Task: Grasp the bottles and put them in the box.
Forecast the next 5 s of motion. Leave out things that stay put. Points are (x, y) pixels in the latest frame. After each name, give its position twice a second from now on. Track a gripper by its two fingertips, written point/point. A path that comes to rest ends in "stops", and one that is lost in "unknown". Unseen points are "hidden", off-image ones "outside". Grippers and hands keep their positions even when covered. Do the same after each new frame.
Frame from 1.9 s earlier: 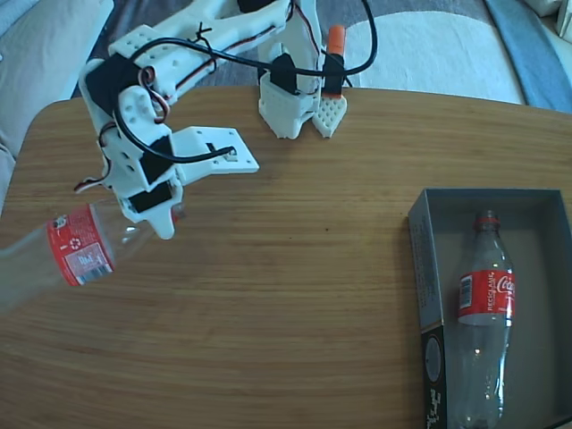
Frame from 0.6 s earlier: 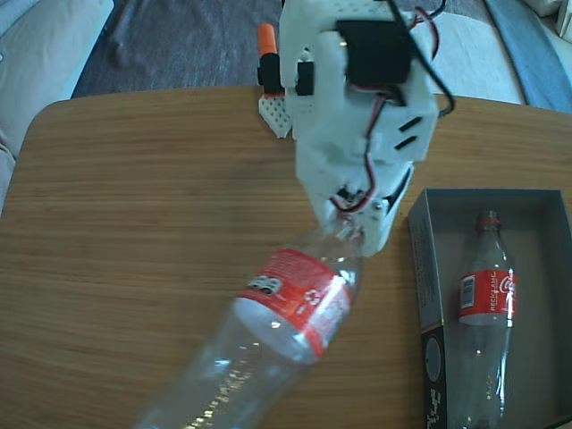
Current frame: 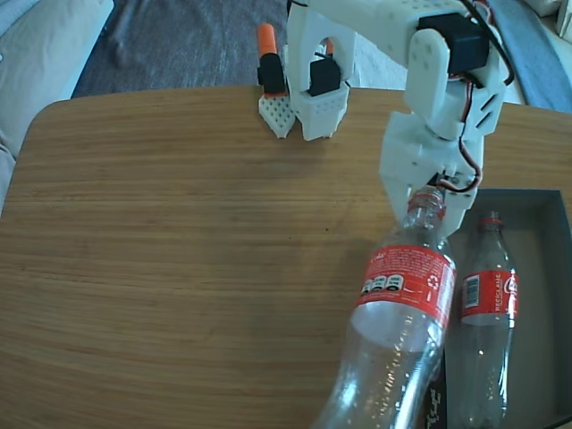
clear plastic bottle with red label: (395, 341) (465, 334) (515, 327) (526, 332) (543, 317) (560, 302) (562, 309) (564, 316) (567, 314) (570, 305) (558, 312)
gripper: (406, 228)/(429, 235) (452, 228)/(475, 231) (490, 219)/(512, 219) (507, 237)/(527, 238) (521, 218)/(539, 216) (531, 213)/(548, 210) (541, 227)/(558, 224) (546, 238)/(562, 235) (540, 223)/(556, 220) (541, 220)/(557, 216) (542, 219)/(564, 215)

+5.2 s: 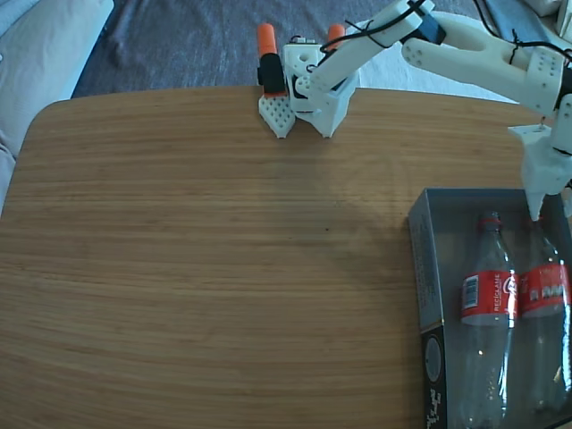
clear plastic bottle with red label: (545, 320) (537, 324) (531, 324) (534, 324) stops
gripper: (542, 219)/(567, 215) (527, 249)/(556, 249) (477, 255)/(479, 256) (416, 265)/(417, 266) (360, 254)/(360, 255) (316, 217)/(316, 217) (290, 195)/(290, 195) (290, 189)/(290, 189) (277, 197)/(277, 197) (300, 201)/(300, 201) (299, 201)/(299, 201)

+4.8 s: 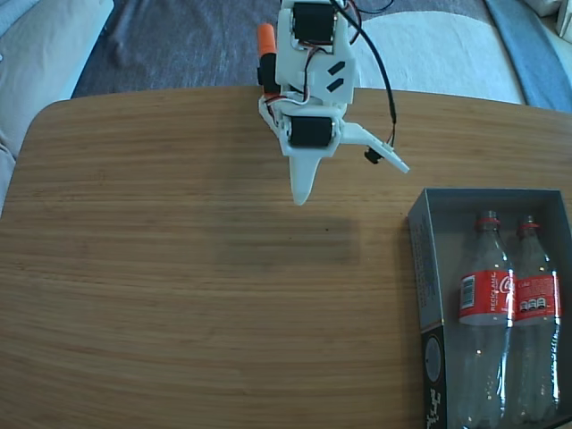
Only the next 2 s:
gripper: (299, 201)/(299, 201) (299, 204)/(299, 204) (286, 204)/(286, 204) stops

